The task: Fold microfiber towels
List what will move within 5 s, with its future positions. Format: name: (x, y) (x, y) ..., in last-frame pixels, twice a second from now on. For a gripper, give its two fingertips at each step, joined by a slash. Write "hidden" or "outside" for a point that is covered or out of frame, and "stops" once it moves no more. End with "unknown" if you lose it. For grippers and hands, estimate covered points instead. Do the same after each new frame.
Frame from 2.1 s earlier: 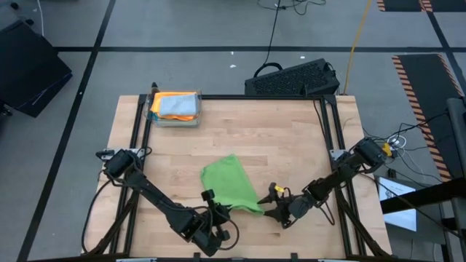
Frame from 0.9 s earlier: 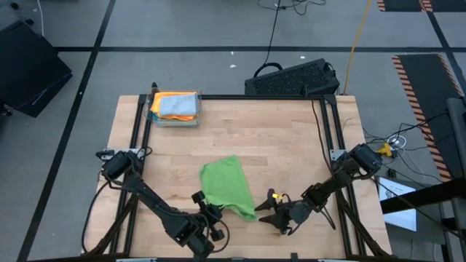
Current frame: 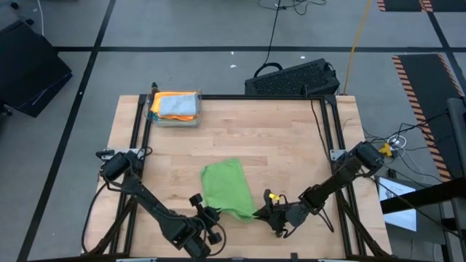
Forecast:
robot's left gripper: (221, 208)/(221, 208) (219, 217)/(219, 218) (213, 200)/(213, 200) (213, 188)/(213, 189) (210, 183)/(212, 185) (216, 175)/(221, 180) (213, 182)/(217, 187) (217, 183)/(220, 189) (217, 200)/(219, 210) (209, 197)/(211, 209) (208, 190)/(208, 191)
robot's right gripper: (252, 216)/(252, 216) (248, 210)/(248, 210) (240, 186)/(240, 186) (240, 177)/(240, 177) (240, 172)/(240, 167) (238, 189)/(236, 184) (238, 189)/(238, 189) (238, 188)/(238, 185) (257, 186)/(257, 182) (263, 187)/(263, 182) (250, 191)/(250, 185)

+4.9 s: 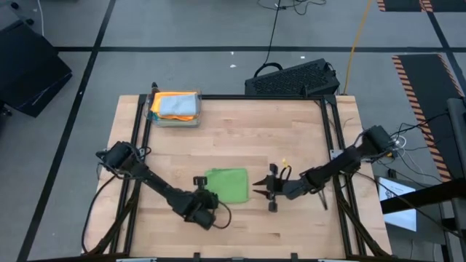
green microfiber towel: (226, 186) (226, 184) (225, 180) (224, 178) (223, 177) (219, 166) (215, 153) (200, 109) (185, 92) (183, 95) (183, 98)
robot's left gripper: (208, 193)/(208, 194) (212, 188)/(212, 189) (212, 186)/(212, 188) (213, 185)/(216, 198) (223, 179)/(226, 192) (218, 176)/(218, 177) (215, 146)/(215, 147) (206, 98)/(206, 99) (187, 81)/(187, 82) (182, 86)/(182, 87) (181, 90)/(181, 90)
robot's right gripper: (254, 189)/(254, 184) (233, 204)/(233, 193) (231, 190)/(231, 188) (229, 187)/(229, 187) (229, 186)/(229, 186) (230, 183)/(230, 180) (242, 176)/(243, 169) (245, 168)/(246, 162) (243, 149)/(246, 144) (225, 124)/(227, 117) (224, 122)/(226, 115)

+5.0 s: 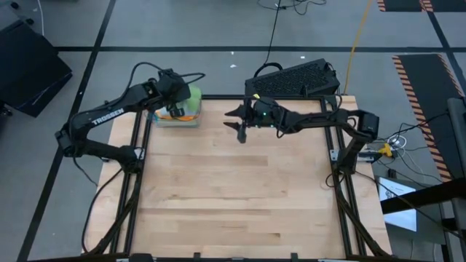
green microfiber towel: (183, 98) (185, 97) (191, 101) (213, 123) (231, 148) (231, 152) (230, 156) (230, 160) (232, 156) (233, 155) (234, 163)
robot's left gripper: (181, 90)/(181, 90) (179, 87)/(179, 88) (185, 87)/(185, 87) (207, 113)/(207, 114) (232, 137)/(232, 137) (237, 139)/(237, 139) (237, 143)/(237, 143) (227, 170)/(227, 170) (227, 150)/(227, 151) (222, 153)/(222, 156) (222, 157)/(222, 160)
robot's right gripper: (224, 122)/(226, 115) (219, 117)/(222, 106) (220, 124)/(223, 113) (234, 141)/(237, 128) (245, 160)/(250, 145) (239, 161)/(246, 146) (244, 148)/(248, 142) (247, 166)/(247, 166) (249, 149)/(249, 149) stops

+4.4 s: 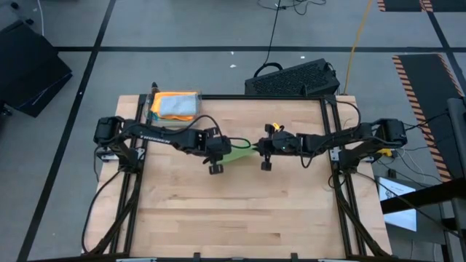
green microfiber towel: (233, 154) (234, 162) (235, 170) (237, 178) (235, 180) (234, 182) (234, 183) (234, 182) (232, 178) (230, 173) (229, 171)
robot's left gripper: (222, 150)/(223, 153) (222, 157)/(222, 160) (224, 159)/(225, 165) (225, 179)/(225, 179) (224, 189)/(224, 190) (217, 189)/(217, 189) (217, 186)/(217, 187) (214, 187)/(214, 187) (213, 182)/(214, 183) (209, 176)/(213, 183) (207, 173)/(212, 182)
robot's right gripper: (250, 146)/(250, 146) (250, 148)/(250, 148) (250, 153)/(250, 153) (253, 173)/(253, 173) (255, 182)/(255, 182) (249, 182)/(248, 181) (249, 182)/(249, 182) (249, 180)/(249, 180) (245, 174)/(245, 173) (242, 168)/(242, 163) (240, 163)/(241, 159)

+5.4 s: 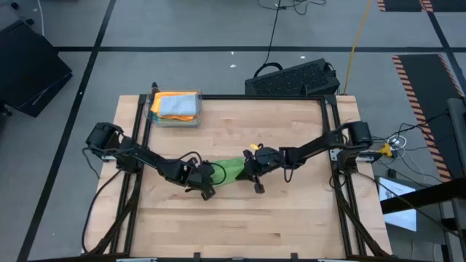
green microfiber towel: (226, 171) (221, 172) (219, 172) (219, 171) (216, 164) (213, 156) (209, 148) (196, 114) (185, 98) (180, 100) (177, 103)
robot's left gripper: (208, 175)/(212, 182) (209, 177)/(211, 181) (194, 163)/(199, 175) (211, 170)/(213, 183) (214, 167)/(217, 182) (212, 165)/(213, 171) (207, 151)/(207, 152) (193, 112)/(194, 113) (180, 94)/(180, 94) (175, 101)/(175, 103) (169, 104)/(172, 114)
robot's right gripper: (237, 179)/(236, 179) (229, 166)/(229, 166) (230, 166)/(230, 166) (231, 164)/(231, 164) (231, 163)/(231, 163) (231, 163)/(231, 163) (240, 147)/(240, 146) (256, 140)/(257, 139) stops

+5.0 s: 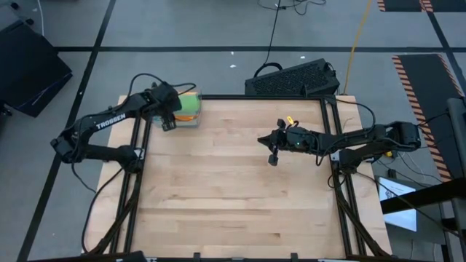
robot's left gripper: (169, 104)/(172, 114) (165, 103)/(172, 115) (176, 102)/(182, 112) (179, 107)/(179, 107) (178, 103)/(179, 105) (188, 102)/(189, 103) (186, 101)/(187, 102) (157, 111)/(158, 112) (158, 109)/(159, 110) (177, 117)/(179, 118) (194, 138)/(195, 140)
robot's right gripper: (258, 140)/(258, 139) (258, 140)/(258, 139) (257, 140)/(258, 139) (257, 140)/(258, 139) (258, 140)/(258, 139) (257, 140)/(258, 139) (257, 142)/(258, 141) (257, 144)/(257, 144) (257, 144)/(257, 144) (262, 145)/(262, 145) (273, 151)/(273, 151)

